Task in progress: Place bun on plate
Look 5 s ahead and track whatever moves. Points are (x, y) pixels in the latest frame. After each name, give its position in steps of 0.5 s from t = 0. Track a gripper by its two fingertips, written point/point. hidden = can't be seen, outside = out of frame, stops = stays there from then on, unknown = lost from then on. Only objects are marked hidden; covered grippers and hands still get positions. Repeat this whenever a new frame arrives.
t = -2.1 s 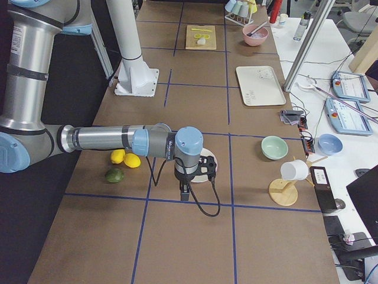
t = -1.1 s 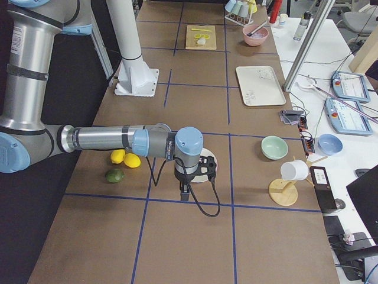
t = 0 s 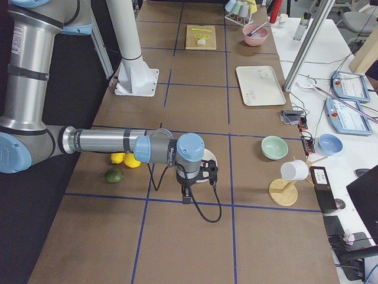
cream round plate: (198, 165) (198, 165) (198, 165) (198, 165) (198, 165) (198, 165) (198, 165) (198, 164) (201, 143) (206, 105) (208, 85)
robot's right gripper: (185, 179)/(185, 200) (190, 184)/(189, 205) (193, 185)/(191, 205) (194, 179)/(192, 197) (194, 176)/(193, 193) (197, 175)/(195, 192) (197, 176)/(196, 190) (196, 180)/(196, 184) (199, 164)/(199, 165) (209, 121)/(209, 122) (206, 93)/(205, 93)

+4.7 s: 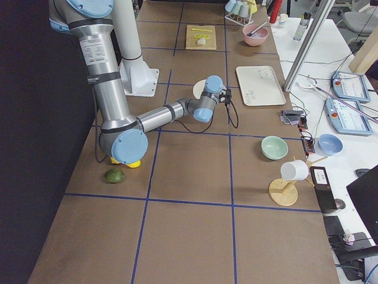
cream round plate: (209, 91) (208, 81) stops
robot's left gripper: outside outside outside outside outside (206, 15)/(204, 20) (205, 30)/(203, 35) (202, 34)/(200, 40) (201, 36)/(199, 42) (200, 39)/(198, 43) (200, 40)/(199, 43)
robot's right gripper: (209, 106)/(209, 107) (206, 91)/(206, 91) (204, 92)/(204, 92) (203, 92)/(203, 94) (209, 87)/(206, 98) (221, 101)/(217, 116) (222, 127)/(221, 143) (222, 143)/(225, 160) (217, 147)/(221, 165) stops

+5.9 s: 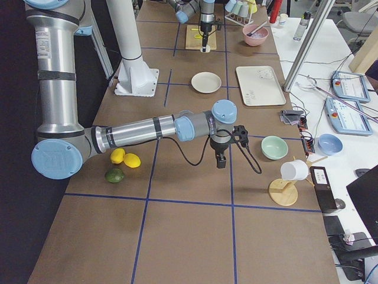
white bun: (206, 49) (207, 69) (207, 76) (207, 82) stops
robot's left gripper: (203, 51)/(203, 53) (206, 67)/(205, 70) (207, 78)/(207, 81) (206, 81)/(205, 85) (206, 79)/(205, 85) (208, 69)/(207, 76) (208, 44)/(205, 51) (208, 13)/(204, 18) outside/(207, 3) outside outside
robot's right gripper: (215, 149)/(219, 166) (214, 149)/(218, 166) (214, 149)/(218, 166) (214, 148)/(218, 166) (214, 148)/(218, 166) (214, 149)/(218, 167) (210, 157)/(214, 175) (204, 165)/(208, 184) (203, 166)/(208, 185) (202, 169)/(206, 188) (200, 173)/(203, 192)

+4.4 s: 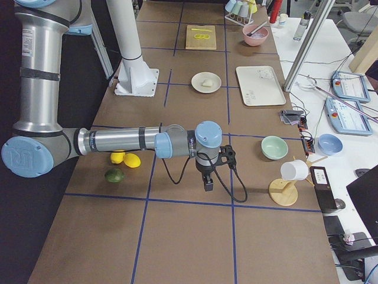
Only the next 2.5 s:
robot's right gripper: (203, 168)/(207, 188) (200, 172)/(203, 192) (198, 176)/(202, 196) (198, 177)/(201, 197) stops

